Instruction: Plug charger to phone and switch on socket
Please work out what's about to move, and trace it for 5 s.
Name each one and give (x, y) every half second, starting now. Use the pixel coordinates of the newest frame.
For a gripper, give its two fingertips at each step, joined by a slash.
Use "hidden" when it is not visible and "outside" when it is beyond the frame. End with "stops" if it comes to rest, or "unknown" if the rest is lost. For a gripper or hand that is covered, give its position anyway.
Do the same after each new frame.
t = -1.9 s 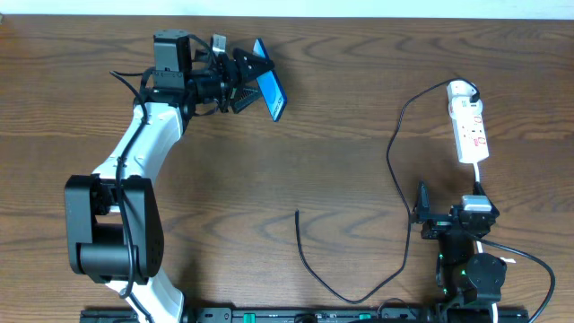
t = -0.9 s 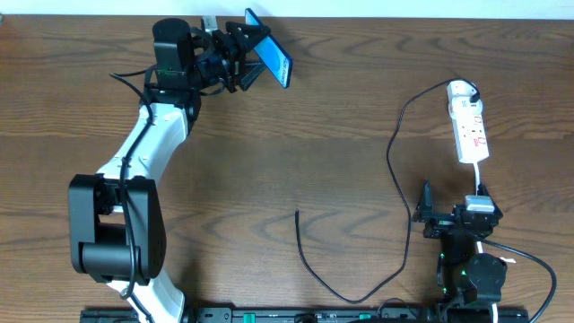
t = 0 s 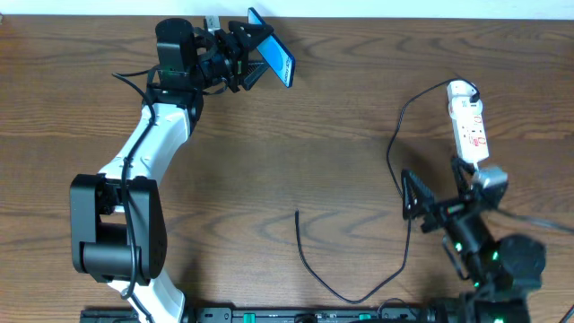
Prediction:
blue-screen smartphone: (272, 48) (272, 48) (277, 48) (299, 54) (310, 55) (315, 54) (329, 57) (340, 60) (345, 62) stops
robot's left gripper: (267, 56)/(271, 30) (267, 56)/(271, 30) (274, 57)/(278, 31) (293, 64)/(299, 38) (304, 65)/(311, 39) (309, 63)/(315, 35) (323, 67)/(329, 40) (335, 74)/(342, 46) (336, 75)/(344, 48) (340, 78)/(348, 51) (340, 78)/(348, 51)
robot's right gripper: (402, 171)/(447, 157) (374, 132)/(409, 113) (337, 123)/(364, 93) (330, 121)/(355, 87) (329, 117)/(355, 83) (331, 99)/(363, 71) (322, 95)/(357, 72) (327, 88)/(361, 71) (331, 86)/(359, 73) (332, 86)/(355, 75) (335, 84)/(353, 76)

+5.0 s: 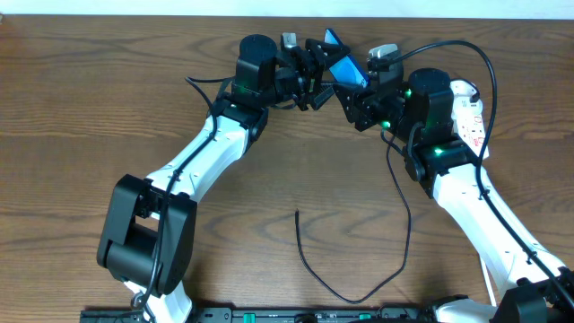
blue-screen smartphone: (347, 64) (347, 64) (347, 66) (347, 65) (346, 64) (348, 64) (349, 63) (346, 64) (326, 69) (315, 73) (315, 73)
robot's left gripper: (340, 78)/(348, 51) (340, 78)/(348, 51) (340, 78)/(348, 51) (340, 81)/(349, 47) (338, 82)/(348, 47) (314, 74)/(319, 38) (296, 68)/(300, 32) (295, 66)/(298, 30) (303, 67)/(308, 31) (306, 62)/(310, 36) (306, 56)/(308, 41)
robot's right gripper: (335, 84)/(353, 76) (339, 82)/(349, 78) (347, 78)/(347, 78) (347, 79)/(347, 79) (347, 76)/(347, 75) (375, 69)/(375, 69) (370, 66)/(370, 66) (340, 68)/(340, 69) (315, 76)/(315, 76) (310, 78)/(310, 78) (310, 78)/(310, 78)

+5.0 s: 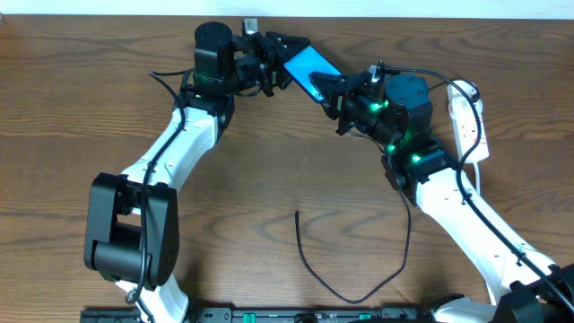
blue-screen smartphone: (315, 73) (312, 73) (312, 73) (303, 70) (273, 64) (233, 74) (212, 84) stops
robot's left gripper: (306, 56)/(308, 41) (307, 49)/(307, 47) (307, 49)/(307, 47) (306, 48)/(306, 47) (264, 35)/(264, 34) (221, 45)/(221, 44) (217, 53)/(217, 53) stops
robot's right gripper: (310, 78)/(310, 78) (307, 79)/(307, 79) (307, 78)/(307, 81) (307, 60)/(305, 95) (305, 59)/(305, 98) (300, 83)/(313, 107) (318, 147)/(349, 168) (310, 179)/(348, 192) (296, 208)/(334, 215) (292, 210)/(329, 215) (288, 218)/(326, 219)

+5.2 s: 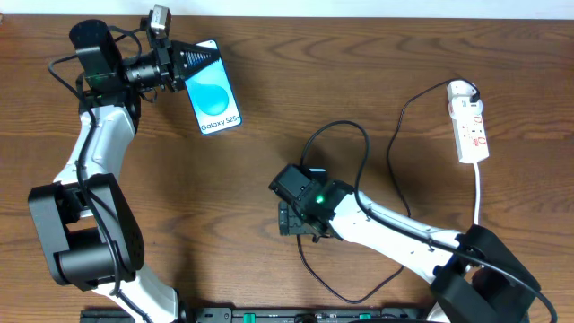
blue-screen smartphone: (211, 87) (211, 87) (211, 87) (211, 87) (211, 87) (211, 87) (211, 87) (210, 87) (209, 87) (207, 79) (203, 64)
black charger cable: (410, 224) (410, 224) (410, 224) (410, 224) (410, 224) (410, 224) (410, 224) (407, 225) (402, 226) (392, 218) (374, 205)
robot's left gripper: (217, 54)/(217, 54) (217, 54)/(217, 54) (217, 54)/(217, 54) (217, 54)/(217, 54) (217, 54)/(217, 54) (217, 54)/(217, 54) (217, 54)/(217, 54) (217, 54)/(217, 54) (217, 54)/(217, 54) (212, 42)/(212, 41) (207, 26)/(207, 26)
robot's right gripper: (288, 219)/(326, 219) (281, 220)/(320, 217) (280, 224)/(318, 223) (283, 224)/(322, 225) (290, 221)/(316, 223) (296, 221)/(309, 223) (300, 222)/(305, 223) (302, 222)/(302, 222) (276, 210)/(276, 210) (256, 183)/(256, 183) (240, 165)/(240, 165)

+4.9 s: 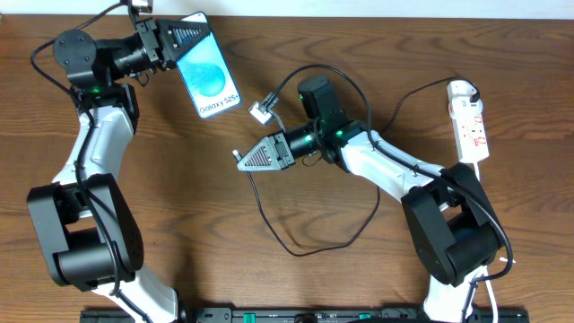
blue-screen smartphone: (204, 66) (203, 57) (192, 53) (192, 53) (196, 57) (204, 64) (211, 70) (213, 78) (215, 79) (226, 80) (220, 79)
black charger cable: (376, 206) (367, 197) (368, 191) (368, 191) (365, 191) stops
robot's left gripper: (208, 28)/(208, 28) (203, 17)/(203, 16) (189, 11)/(189, 10) (189, 11)/(189, 11) (196, 18)/(196, 17) (212, 29)/(212, 28) (213, 34)/(213, 34) (215, 45)/(215, 44) (216, 45)/(216, 44) (231, 48)/(231, 47) (222, 45)/(222, 44)
robot's right gripper: (242, 166)/(242, 166) (235, 154)/(235, 154) (253, 131)/(253, 131) (254, 136)/(254, 136) (245, 144)/(245, 144) (244, 141)/(244, 141) (246, 147)/(246, 147) (246, 148)/(246, 148) (245, 146)/(245, 146) stops

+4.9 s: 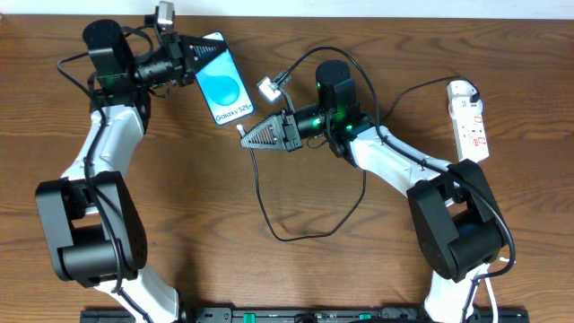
blue-screen smartphone: (221, 79) (218, 79) (217, 80) (214, 78) (211, 77) (209, 75) (210, 75) (213, 76) stops
robot's left gripper: (223, 45)/(223, 45) (222, 46)/(222, 45) (222, 46)/(222, 46) (222, 43)/(222, 42) (211, 41)/(211, 41) (211, 41)/(211, 41) (211, 41)/(211, 41) (216, 42)/(216, 41) (217, 44)/(216, 43) (217, 44)/(217, 43) (222, 45)/(222, 44)

